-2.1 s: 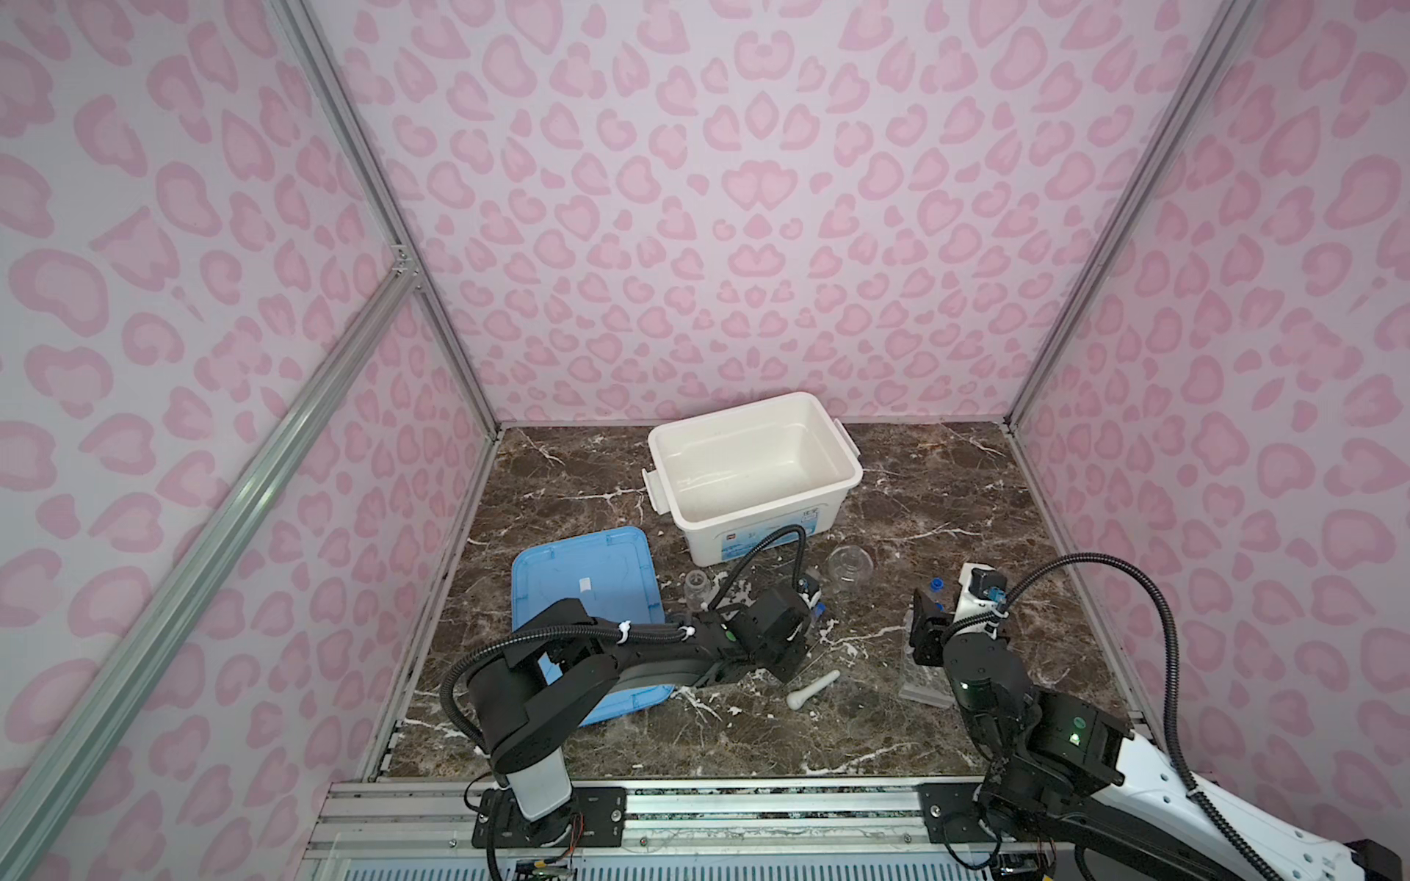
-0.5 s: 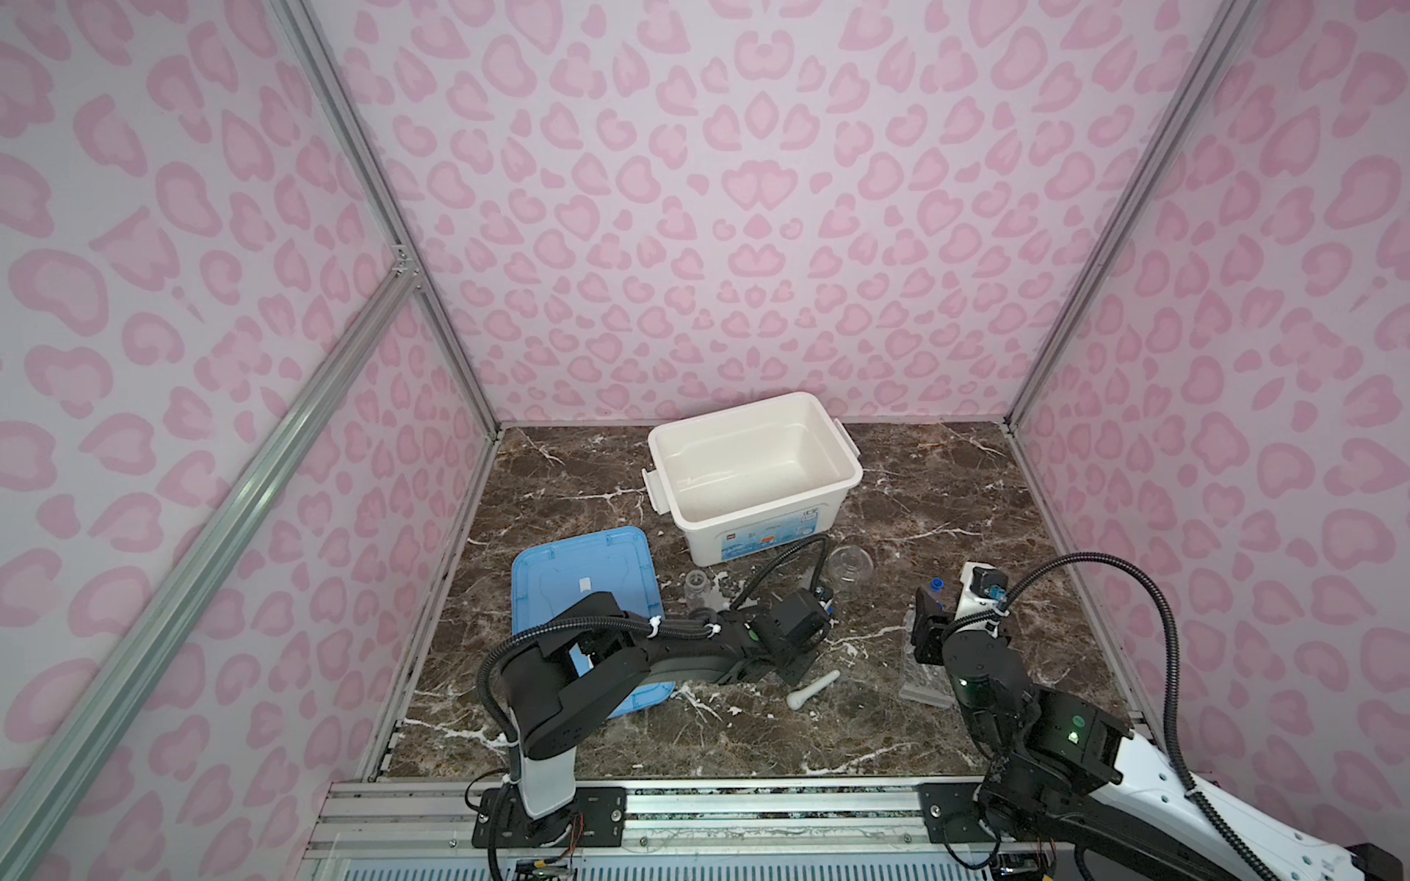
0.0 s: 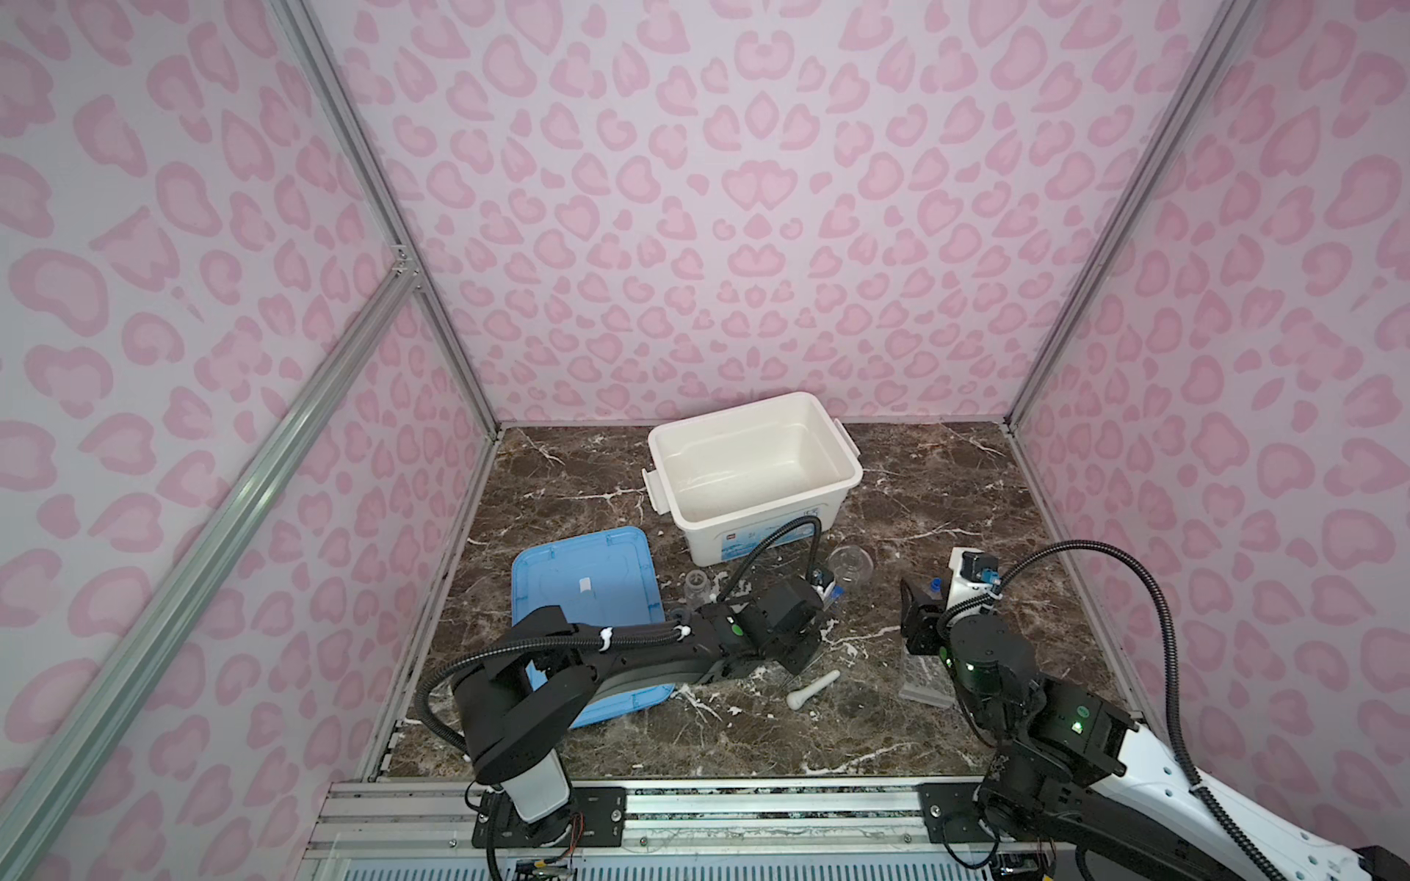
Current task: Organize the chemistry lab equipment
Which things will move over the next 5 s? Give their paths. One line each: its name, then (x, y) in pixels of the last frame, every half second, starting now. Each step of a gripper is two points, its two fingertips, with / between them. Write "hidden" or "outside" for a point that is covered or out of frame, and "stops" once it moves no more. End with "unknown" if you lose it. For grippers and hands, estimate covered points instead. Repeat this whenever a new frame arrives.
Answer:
blue-capped test tube: (815, 614) (826, 603) (833, 601) (838, 603) (839, 604) (839, 605) (839, 607) (842, 612) (853, 623) (879, 637) (908, 637)
robot's left gripper: (802, 626)/(809, 631) (808, 617)/(815, 624) (816, 612)/(822, 619) (821, 614)/(827, 622) (821, 615)/(827, 623) (822, 617)/(828, 625) (823, 618)/(829, 626) (823, 618)/(831, 628) (784, 588)/(829, 637) (748, 578)/(801, 614) (740, 582)/(793, 615)
robot's right gripper: (903, 580)/(939, 582) (903, 566)/(929, 570) (883, 561)/(899, 565) (868, 562)/(878, 568) (860, 568)/(867, 573) (859, 576)/(865, 579) (859, 580)/(864, 582) (860, 583)/(863, 584) (875, 583)/(879, 584) (896, 605)/(903, 604) (912, 610)/(920, 609)

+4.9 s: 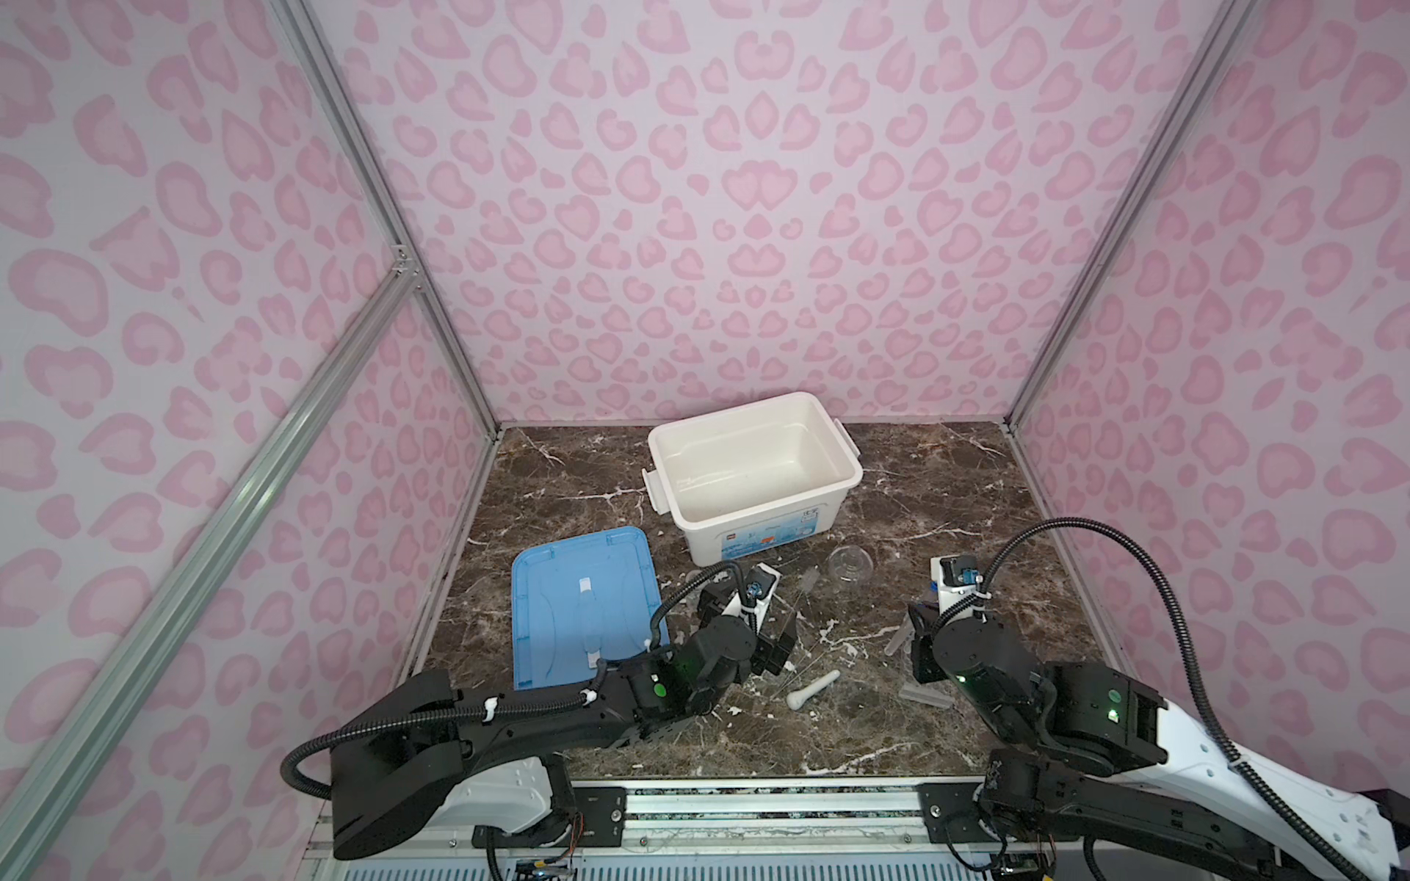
blue-capped test tube: (906, 637) (923, 641) hidden hidden hidden hidden hidden hidden hidden hidden (930, 656)
robot's right gripper: (911, 608)/(919, 607) (920, 618)/(928, 617) (932, 624)/(940, 623) (931, 625)/(939, 625) (932, 627)/(940, 627) (935, 631)/(942, 631) (930, 633)/(938, 633) (927, 632)/(934, 632) (925, 632)/(937, 633) (915, 628)/(947, 628) (914, 611)/(955, 613)

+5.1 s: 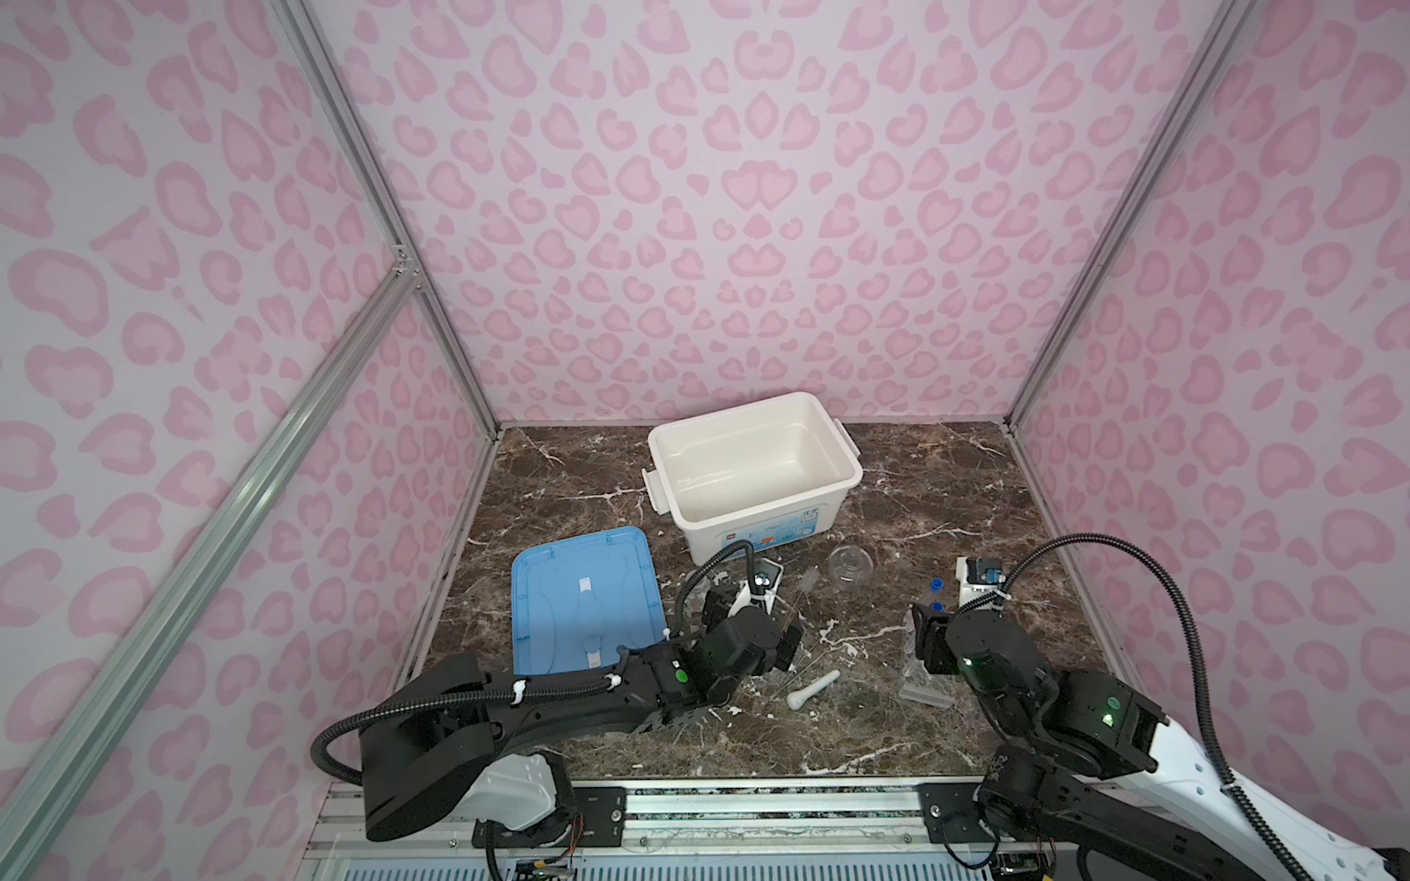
robot's left gripper: (741, 588)/(795, 615) (716, 573)/(774, 593) (668, 576)/(725, 581) (660, 574)/(715, 574) (672, 575)/(719, 575) (664, 559)/(714, 557) (660, 539)/(710, 537) stops
robot's right gripper: (915, 607)/(957, 608) (909, 573)/(952, 576) (885, 547)/(926, 546) (881, 540)/(922, 540) (879, 538)/(919, 539) (880, 539)/(920, 540) (879, 540)/(915, 542) (848, 540)/(877, 537) (842, 552)/(865, 547) stops

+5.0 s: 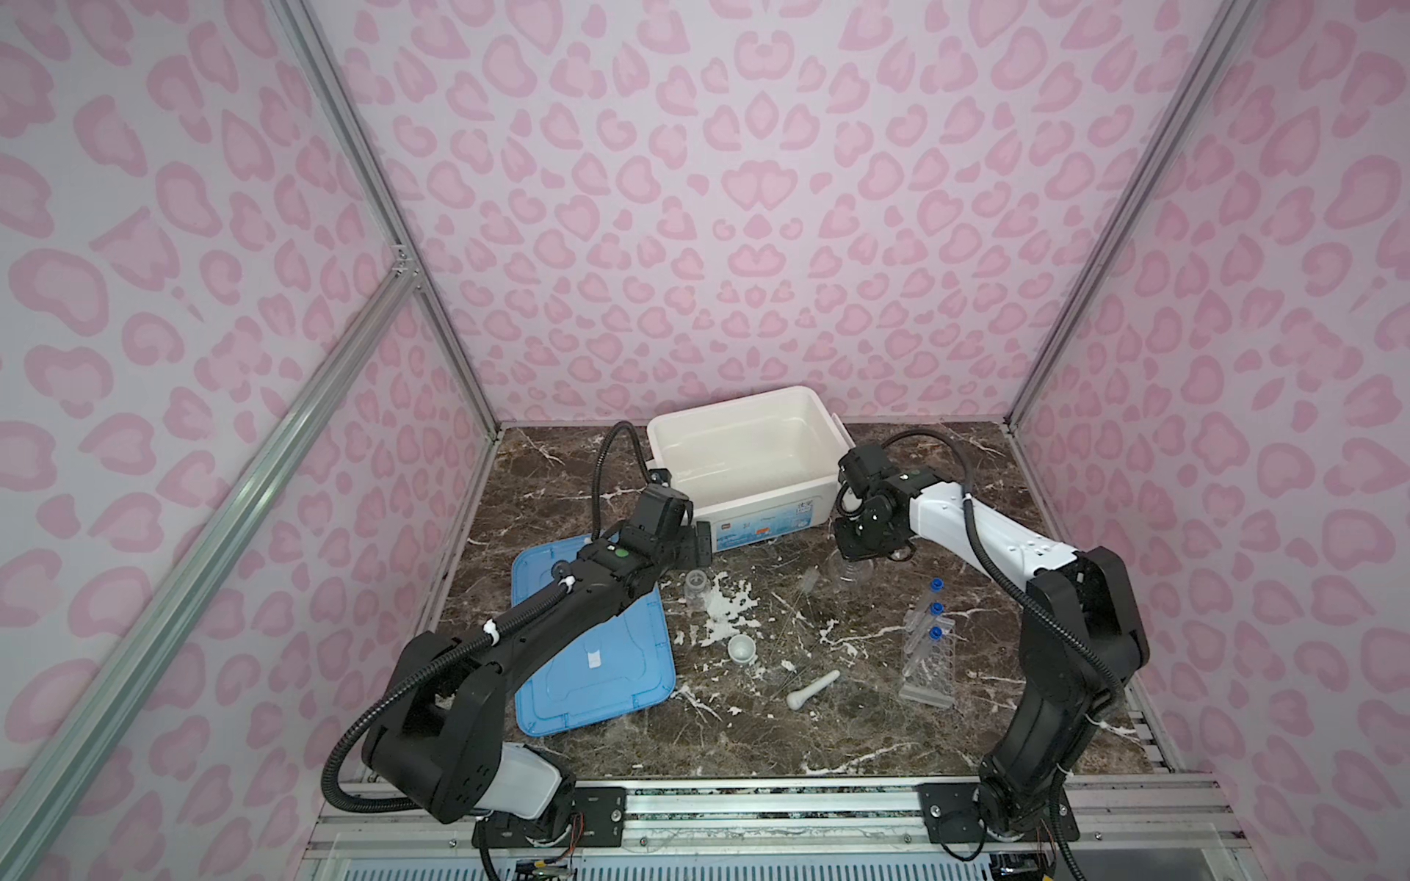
white plastic bin: (749, 467) (749, 467) (749, 467) (749, 467) (750, 467) (755, 470) (774, 478) (780, 480) stops
large clear glass beaker: (848, 573) (848, 573) (852, 558) (856, 525) (845, 482) (819, 457) (818, 470) (826, 489) hidden hidden hidden
robot's left gripper: (650, 536)/(704, 535) (646, 531)/(702, 528) (636, 510)/(691, 503) (636, 497)/(686, 488) (658, 498)/(686, 494) (669, 495)/(688, 493) (681, 494)/(696, 494) (690, 497)/(706, 498) (695, 502)/(711, 503) (685, 499)/(715, 501) (666, 507)/(707, 509)
robot's right gripper: (846, 552)/(860, 550) (847, 552)/(858, 551) (854, 546)/(865, 545) (860, 505)/(872, 504) (848, 455)/(860, 453) (821, 431)/(832, 428) (818, 446)/(828, 443) (824, 471)/(834, 467) (833, 492)/(842, 489) (835, 504)/(845, 501) (833, 506)/(842, 504)

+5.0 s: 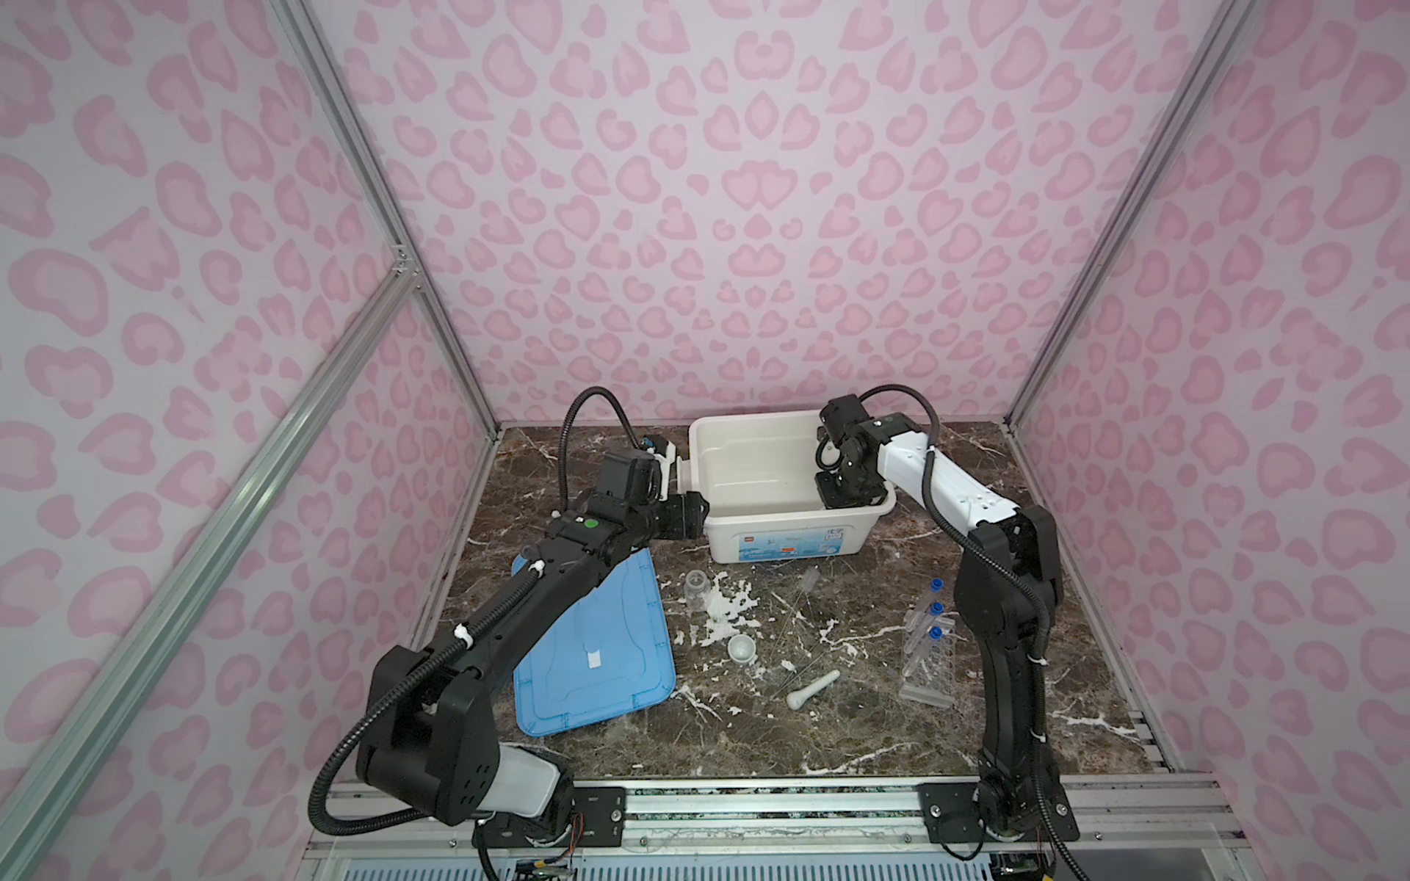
robot's left gripper: (667, 506)/(708, 507) (660, 538)/(702, 542) (675, 566)/(716, 577) (680, 575)/(711, 585) (686, 570)/(714, 579) (681, 573)/(708, 582) (674, 586)/(701, 594) (681, 577)/(710, 584) stops
robot's right gripper: (833, 506)/(842, 503) (825, 505)/(843, 500) (818, 485)/(853, 479) (828, 469)/(867, 466) (833, 471)/(871, 468) stops

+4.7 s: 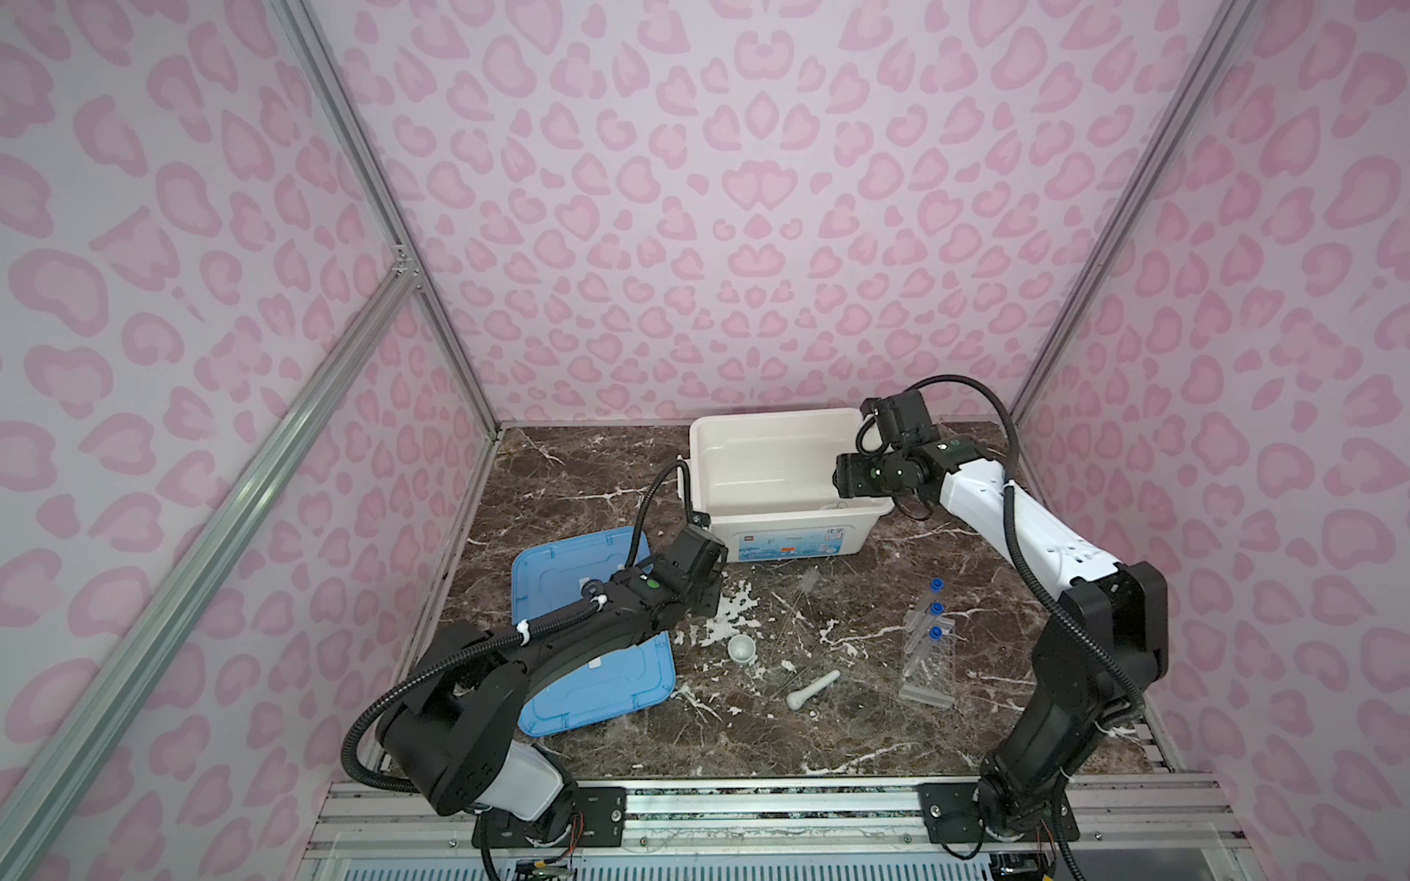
robot's left gripper: (687, 578)/(712, 584) (691, 578)/(710, 582) (689, 576)/(708, 580) (689, 566)/(709, 570) (688, 551)/(709, 555) (693, 524)/(714, 529) (707, 485)/(728, 491) (717, 470)/(736, 476) (729, 467)/(747, 472) stops

